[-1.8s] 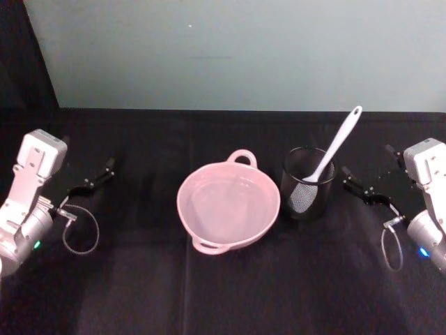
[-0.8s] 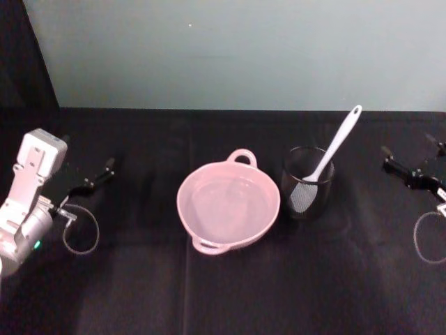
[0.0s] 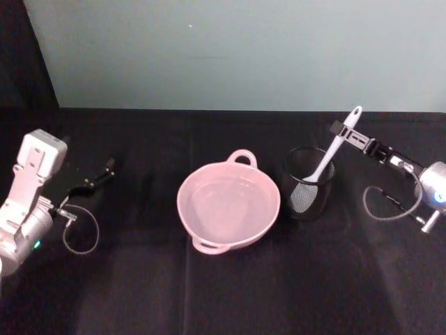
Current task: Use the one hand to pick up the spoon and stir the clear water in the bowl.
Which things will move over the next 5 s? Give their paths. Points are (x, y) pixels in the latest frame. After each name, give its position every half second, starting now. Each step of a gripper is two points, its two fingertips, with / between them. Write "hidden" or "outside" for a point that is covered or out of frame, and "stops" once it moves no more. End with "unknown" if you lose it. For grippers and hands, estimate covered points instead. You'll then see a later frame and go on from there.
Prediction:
white silicone spatula: (325, 161) (325, 161) (325, 161) (324, 161) (325, 155) (326, 136) (279, 130) (236, 132) (210, 165) (232, 158) (232, 176)
robot's right gripper: (333, 127)/(356, 137) (322, 125)/(348, 131) (324, 125)/(345, 130) (331, 126)/(339, 128) (335, 127)/(338, 128) (344, 90)/(348, 89) (305, 48)/(309, 45) (230, 108)/(234, 104) (203, 140)/(206, 136) (229, 123)/(233, 119) (225, 161)/(229, 157)

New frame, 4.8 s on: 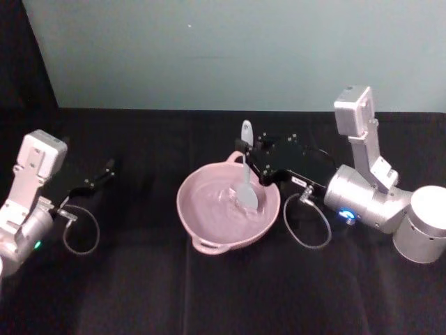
white silicone spatula: (247, 168) (209, 188) (221, 155) (243, 160) (216, 173) (222, 157) (244, 165) (214, 165) (242, 137) (238, 169) (230, 164)
robot's right gripper: (237, 145)/(241, 141) (199, 164)/(203, 159) (215, 119)/(219, 116) (238, 141)/(242, 137) (203, 150)/(207, 146) (223, 114)/(227, 110) (236, 139)/(240, 135) (209, 135)/(214, 131) (238, 107)/(243, 104) (248, 138)/(253, 134) (210, 141)/(215, 137)

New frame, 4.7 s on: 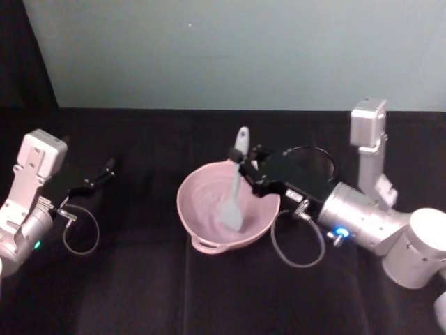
white silicone spatula: (236, 181) (226, 153) (247, 152) (227, 168) (235, 165) (252, 155) (255, 151) (255, 149) (256, 147) (234, 170) (217, 163)
robot's right gripper: (230, 153)/(234, 150) (214, 124)/(219, 121) (245, 120)/(250, 116) (222, 145)/(227, 141) (210, 123)/(214, 119) (245, 119)/(249, 116) (221, 147)/(226, 143) (210, 126)/(215, 122) (248, 116)/(253, 113) (222, 154)/(226, 150) (205, 130)/(210, 127)

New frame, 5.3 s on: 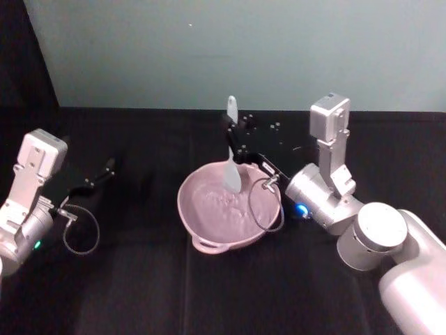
white silicone spatula: (232, 147) (244, 137) (287, 116) (336, 99) (329, 128) (322, 146) (320, 153) stops
robot's right gripper: (225, 118)/(230, 115) (236, 113)/(241, 110) (294, 61)/(299, 59) (352, 61)/(356, 61) (338, 93)/(342, 93) (331, 111)/(335, 111) (328, 119)/(332, 119) (327, 122)/(331, 122) (320, 120)/(335, 122) (320, 130)/(352, 124) (347, 143)/(386, 129)

